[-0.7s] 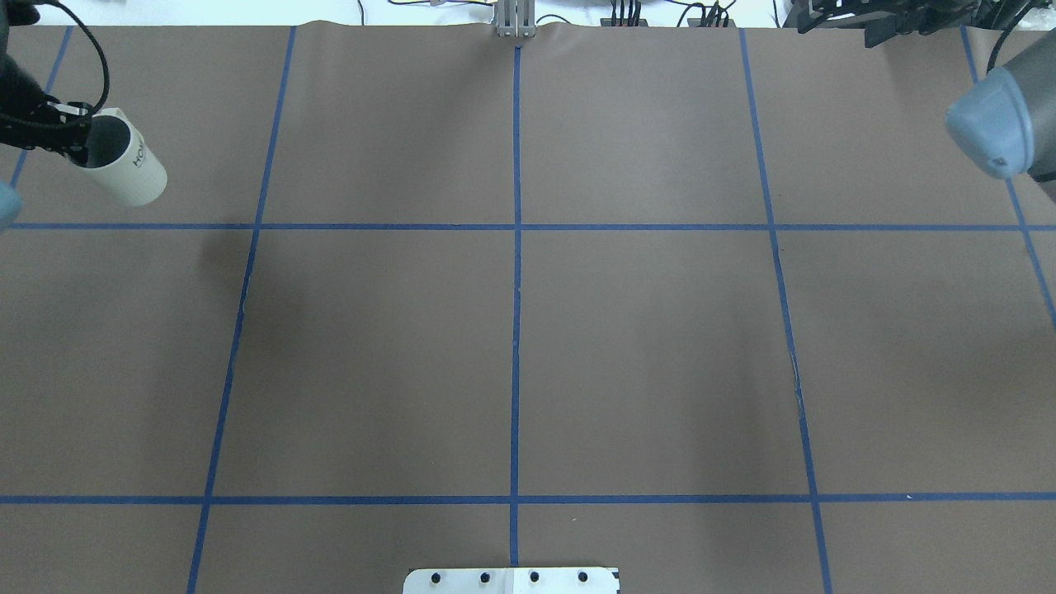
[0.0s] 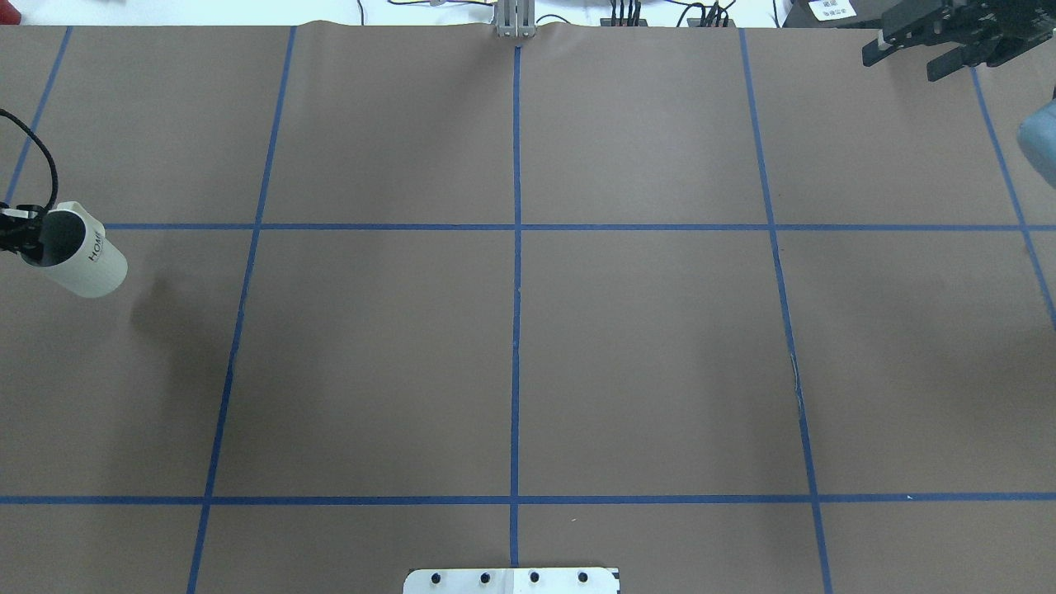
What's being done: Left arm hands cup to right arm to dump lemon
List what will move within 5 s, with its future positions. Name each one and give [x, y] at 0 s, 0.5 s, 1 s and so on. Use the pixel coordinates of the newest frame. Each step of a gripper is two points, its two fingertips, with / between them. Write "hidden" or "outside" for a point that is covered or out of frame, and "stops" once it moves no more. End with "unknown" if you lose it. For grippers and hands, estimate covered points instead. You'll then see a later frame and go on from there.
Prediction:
white mug: [78, 249] [86, 277] [95, 305] [96, 315] stops
robot's left gripper: [37, 253]/[39, 253] [52, 295]/[55, 294] [61, 311]/[64, 311] [59, 314]/[74, 313] [27, 302]/[93, 299] outside/[41, 256] outside outside outside outside outside
robot's right gripper: [865, 60]/[925, 74] [867, 69]/[927, 82] [864, 73]/[925, 85] [863, 74]/[923, 86] [880, 85]/[942, 91] [991, 111]/[1053, 102] outside outside outside outside outside

